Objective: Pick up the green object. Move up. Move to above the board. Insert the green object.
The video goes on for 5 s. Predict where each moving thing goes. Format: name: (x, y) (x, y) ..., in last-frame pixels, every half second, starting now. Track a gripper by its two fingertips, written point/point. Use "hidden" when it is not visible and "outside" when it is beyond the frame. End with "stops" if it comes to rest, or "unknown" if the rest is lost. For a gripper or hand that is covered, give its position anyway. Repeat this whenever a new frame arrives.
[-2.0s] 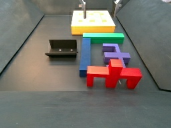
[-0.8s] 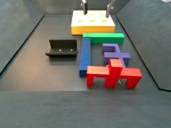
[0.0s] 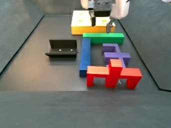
green bar: (103, 38) (103, 38) (103, 38) (103, 38) (103, 38) (103, 38) (103, 39) (103, 39) (104, 39) (105, 32) (109, 8)
gripper: (93, 25)/(107, 32) (96, 27)/(104, 35) (99, 31)/(103, 39) (102, 31)/(103, 39) (103, 33)/(105, 41) (106, 35)/(108, 44) (106, 37)/(107, 41) (106, 38)/(107, 42) (106, 38)/(107, 42) (107, 32)/(108, 36) (111, 9)/(113, 12)

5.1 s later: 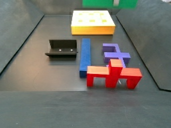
green bar: (110, 3) hidden hidden hidden hidden hidden hidden hidden (101, 1) (100, 7) (99, 14)
gripper: (113, 2)/(114, 4) outside outside outside outside outside outside outside outside (95, 5)/(101, 5) (94, 11)/(100, 11)

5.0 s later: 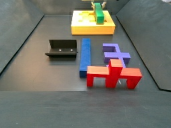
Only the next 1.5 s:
gripper: (94, 11)/(100, 11) (95, 13)/(101, 13) (95, 13)/(101, 13) (94, 15)/(100, 15)

